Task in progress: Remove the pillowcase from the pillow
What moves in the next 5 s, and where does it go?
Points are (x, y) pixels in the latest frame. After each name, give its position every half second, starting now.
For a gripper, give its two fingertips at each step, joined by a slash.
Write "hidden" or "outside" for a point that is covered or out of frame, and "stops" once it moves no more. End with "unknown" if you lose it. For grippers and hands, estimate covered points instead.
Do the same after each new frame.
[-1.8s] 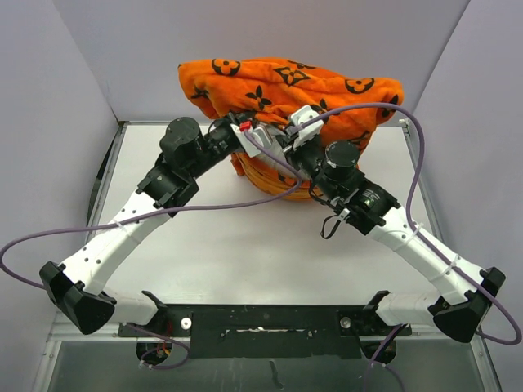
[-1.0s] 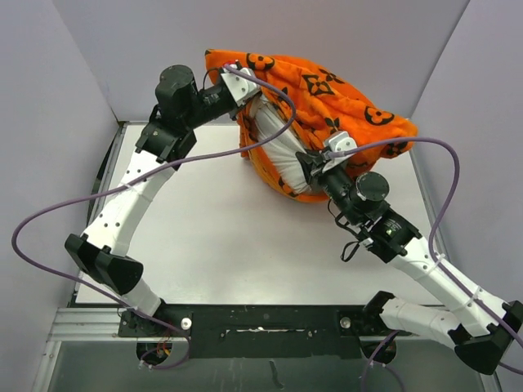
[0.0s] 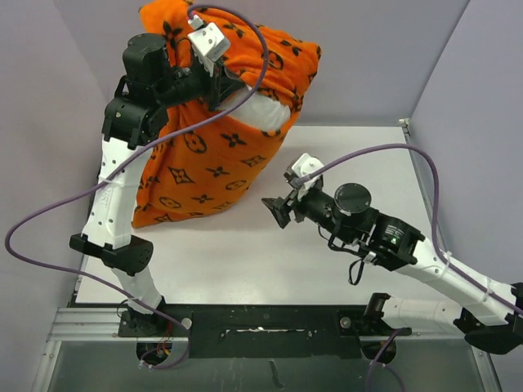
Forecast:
orange patterned pillowcase: (217, 118) (221, 123) (225, 127) (221, 129) (211, 131) (208, 131) (206, 131) (209, 130) (215, 128) (228, 134) (242, 141)
white pillow: (221, 119) (224, 124) (227, 129) (223, 131) (214, 132) hidden hidden hidden (219, 129) (230, 136) (245, 142)
robot's left gripper: (242, 79)/(243, 80) (259, 109)/(260, 110) (266, 118)/(267, 119) (269, 122)/(269, 124) (261, 122)/(262, 123) (237, 119)/(240, 122) (217, 116)/(238, 155) (226, 102)/(239, 126) (224, 93)/(226, 95) (234, 73)/(235, 75) (251, 90)/(252, 92)
robot's right gripper: (264, 197)/(284, 173) (251, 156)/(275, 133) (250, 148)/(280, 123) (241, 138)/(273, 113) (219, 126)/(242, 104) (232, 115)/(235, 113) (234, 120)/(237, 118) (235, 124)/(238, 121) (238, 124)/(241, 122) (257, 139)/(261, 137) (278, 175)/(281, 173)

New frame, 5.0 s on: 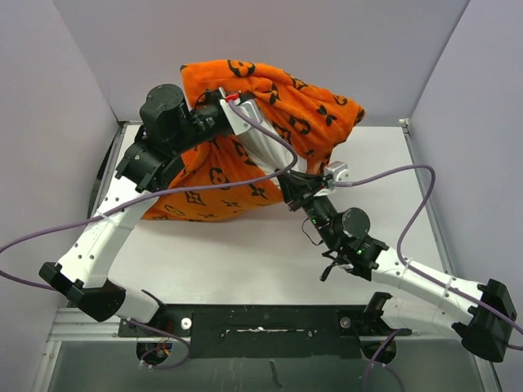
orange patterned pillowcase: (245, 145) (205, 111) (205, 125) (212, 129) (212, 128) (211, 126) (209, 124) (221, 132) (221, 133) (209, 128) (207, 125)
white pillow: (248, 147) (208, 111) (208, 125) (215, 130) (214, 129) (213, 128) (212, 127) (223, 134) (222, 136) (211, 132) (209, 129)
robot's left gripper: (250, 90)/(251, 92) (181, 45)/(182, 46) (225, 98)/(226, 99) (232, 105)/(233, 106) (233, 107)/(234, 108) (235, 112)/(236, 113) (218, 101)/(218, 102) (177, 80)/(178, 81) (117, 34)/(126, 40) (185, 115)/(200, 157) (208, 123)/(218, 156)
robot's right gripper: (277, 172)/(280, 171) (294, 222)/(296, 221) (248, 164)/(274, 142) (225, 148)/(247, 119) (228, 136)/(252, 106) (204, 131)/(231, 100) (214, 107)/(217, 104) (227, 128)/(231, 125) (276, 137)/(280, 135) (228, 128)/(231, 125) (202, 131)/(206, 129)

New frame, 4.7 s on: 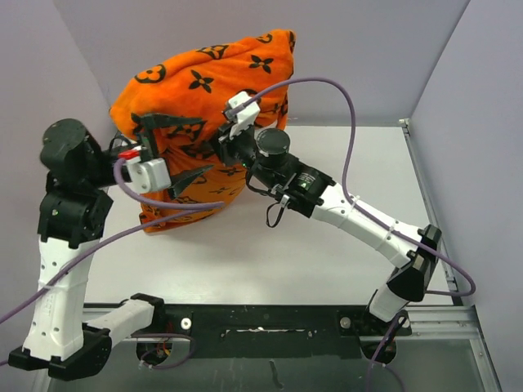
orange patterned pillowcase: (204, 127) (209, 125) (215, 123) (222, 119) (226, 121) (186, 98) (168, 113) (178, 128) (183, 132) (188, 135) (194, 144)
white pillow: (206, 131) (210, 129) (215, 127) (222, 124) (226, 123) (188, 100) (171, 113) (182, 129) (187, 132) (191, 136) (196, 145)
robot's left gripper: (203, 120)/(214, 162) (202, 119)/(214, 149) (199, 93)/(210, 114) (206, 70)/(217, 88) (205, 79)/(208, 82) (150, 36)/(154, 38) (167, 58)/(169, 60) (198, 96)/(200, 96) (206, 108)/(207, 109) (205, 112)/(206, 112) (201, 112)/(202, 113)
robot's right gripper: (208, 134)/(212, 131) (203, 129)/(206, 127) (209, 126)/(213, 124) (226, 119)/(229, 118) (228, 129)/(232, 128) (260, 183)/(262, 182) (247, 189)/(259, 182) (207, 126)/(233, 103) (203, 139)/(229, 118) (195, 135)/(226, 112) (204, 117)/(206, 116)

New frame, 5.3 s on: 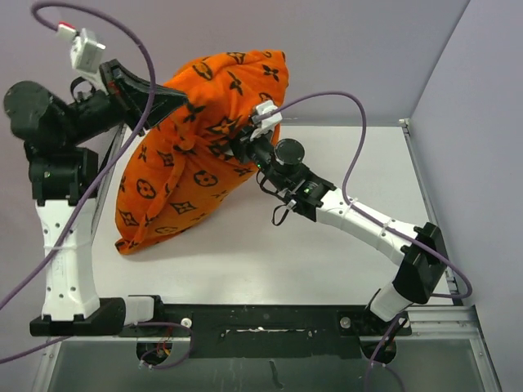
orange patterned pillowcase: (199, 151) (191, 147) (184, 144) (191, 141) (198, 137) (208, 131) (211, 132) (215, 139) (220, 149) (222, 158) (222, 161)
white pillow: (200, 152) (193, 149) (186, 147) (192, 144) (199, 140) (208, 133) (212, 134) (217, 140) (222, 151) (225, 160) (225, 164)
robot's left gripper: (186, 94)/(187, 95) (180, 126)/(189, 152) (203, 133)/(211, 158) (192, 123)/(201, 142) (198, 113)/(201, 119) (189, 78)/(195, 85) (190, 79)/(197, 84) (203, 71)/(210, 78) (213, 107)/(214, 108) (228, 117)/(232, 122) (217, 134)/(225, 155)
robot's right gripper: (227, 130)/(230, 129) (238, 128)/(242, 127) (193, 143)/(197, 141) (196, 142)/(200, 140) (205, 137)/(209, 135) (211, 131)/(214, 129) (213, 138)/(217, 136) (231, 153)/(234, 152) (237, 176)/(240, 175) (240, 185)/(243, 184) (242, 201)/(245, 199)

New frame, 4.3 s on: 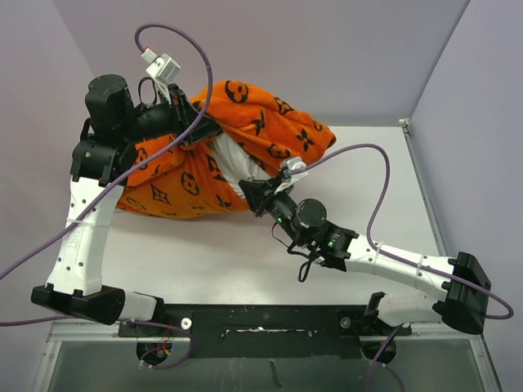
orange patterned pillowcase: (222, 157) (222, 160) (222, 162) (221, 171) (239, 167) (248, 155) (245, 143) (224, 139) (204, 151) (204, 159) (203, 159)
white pillow: (225, 158) (225, 162) (225, 166) (225, 175) (243, 169) (252, 157) (249, 146) (228, 141) (208, 151) (208, 158) (206, 158)
robot's left gripper: (220, 121)/(221, 122) (220, 98)/(227, 108) (238, 179)/(239, 198) (257, 156)/(256, 186) (268, 164)/(268, 165) (281, 96)/(282, 98) (241, 88)/(242, 89) (216, 85)/(216, 86) (205, 81)/(206, 82) (198, 85)/(199, 86) (199, 86)/(200, 87)
robot's right gripper: (241, 183)/(243, 182) (236, 201)/(239, 200) (245, 197)/(248, 195) (270, 218)/(272, 217) (280, 213)/(296, 209) (320, 189)/(348, 183) (311, 195)/(346, 186) (305, 168)/(329, 158) (294, 159)/(320, 146) (308, 135)/(336, 122) (300, 125)/(301, 124)

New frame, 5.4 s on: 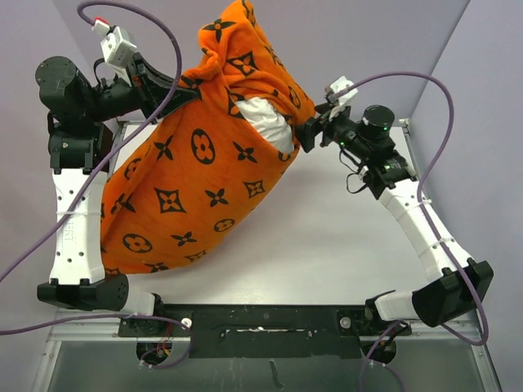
orange patterned pillowcase: (199, 161) (200, 165) (228, 148) (252, 141) (257, 147) (254, 148) (253, 147) (252, 148) (251, 148) (247, 147) (241, 145)
white pillow: (202, 160) (204, 164) (231, 150) (250, 145) (251, 152) (250, 153) (250, 154) (249, 154) (248, 154) (245, 153) (238, 150)
robot's left gripper: (196, 89)/(197, 90) (198, 97)/(198, 98) (194, 91)/(195, 92) (173, 68)/(196, 99) (181, 85)/(197, 120) (211, 107)/(221, 137) (215, 108)/(227, 129) (210, 102)/(225, 117) (199, 78)/(219, 95) (212, 59)/(231, 86) (225, 77)/(226, 79)
robot's right gripper: (290, 128)/(313, 108) (291, 134)/(304, 114) (304, 95)/(306, 93) (277, 68)/(279, 65) (227, 91)/(229, 88) (216, 98)/(218, 95) (212, 101)/(214, 98) (215, 98)/(216, 95) (209, 102)/(211, 99) (213, 113)/(214, 110) (254, 149)/(273, 113)

